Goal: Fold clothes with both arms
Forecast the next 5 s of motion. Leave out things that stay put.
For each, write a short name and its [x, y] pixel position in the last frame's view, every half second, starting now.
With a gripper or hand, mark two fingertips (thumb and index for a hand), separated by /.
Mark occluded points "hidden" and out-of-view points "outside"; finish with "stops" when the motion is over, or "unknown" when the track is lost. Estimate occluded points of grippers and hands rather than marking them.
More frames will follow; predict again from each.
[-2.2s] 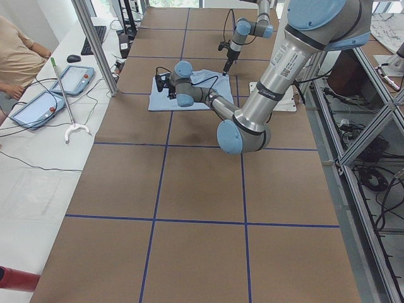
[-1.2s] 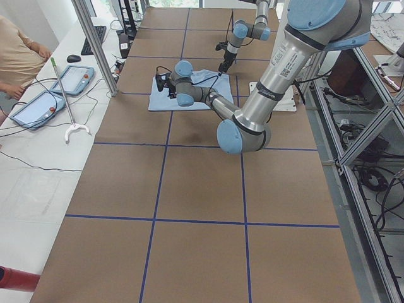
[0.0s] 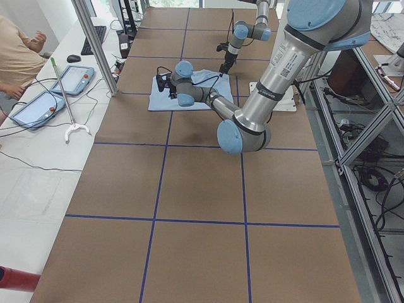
light blue shirt: [191, 91] [191, 91] [191, 91] [191, 91] [192, 90] [192, 90] [192, 90] [192, 90] [191, 89] [189, 89] [183, 89]
hand on the right: [37, 33]/[44, 34] [32, 31]/[39, 27] [26, 28]/[35, 19] [28, 24]/[35, 17] [32, 19]/[37, 16] [32, 21]/[41, 22] [31, 23]/[45, 29] [32, 26]/[49, 33] [36, 29]/[51, 34] [40, 32]/[53, 35] [43, 30]/[55, 32]
robot's left gripper: [170, 96]/[167, 86] [170, 96]/[167, 86] [170, 97]/[168, 87] [182, 94]/[179, 83] [209, 101]/[205, 91] [233, 107]/[229, 98] [237, 109]/[232, 102] [236, 108]/[232, 102] [236, 96]/[235, 95] [220, 85]/[220, 85] [194, 78]/[194, 78]
robot's right gripper: [221, 77]/[226, 73] [221, 77]/[226, 74] [224, 76]/[224, 76] [225, 74]/[225, 74] [226, 72]/[227, 71] [227, 72]/[228, 72] [227, 72]/[228, 72] [227, 72]/[228, 72] [227, 71]/[228, 71] [222, 65]/[222, 64] [200, 57]/[201, 57]

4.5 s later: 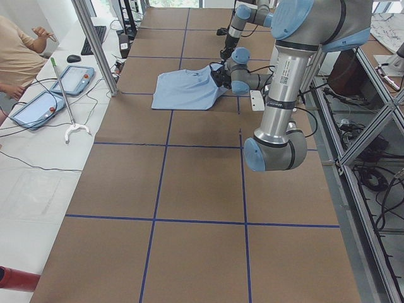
light blue shirt: [189, 89] [183, 89] [176, 89] [173, 91] stops
hand on the left: [24, 91]/[20, 98] [24, 91]/[20, 98] [24, 91]/[20, 98] [24, 91]/[20, 98] [28, 83]/[26, 90] [34, 73]/[34, 79] [39, 64]/[42, 68] outside outside outside outside
hand on the right: [40, 32]/[53, 35] [43, 30]/[55, 32] [45, 29]/[57, 29] [49, 29]/[64, 26] [47, 36]/[60, 36] [45, 45]/[52, 48] [43, 54]/[45, 61] [37, 47]/[39, 55] [30, 39]/[33, 47] [24, 31]/[27, 39] [14, 24]/[15, 25]
robot's left gripper: [221, 85]/[221, 85] [194, 78]/[194, 78] [177, 82]/[177, 81] [159, 88]/[159, 87] [146, 95]/[147, 86] [148, 102]/[150, 88] [142, 121]/[149, 106] [129, 140]/[141, 126] [128, 150]/[142, 136] [157, 170]/[167, 152] [177, 176]/[185, 157]
robot's right gripper: [222, 65]/[223, 65] [201, 57]/[201, 57] [181, 59]/[182, 59] [166, 68]/[166, 68] [152, 64]/[158, 61] [151, 58]/[158, 53] [157, 35]/[161, 29] [171, 13]/[173, 9] [178, 4]/outside [188, 4]/outside [195, 11]/[195, 5]

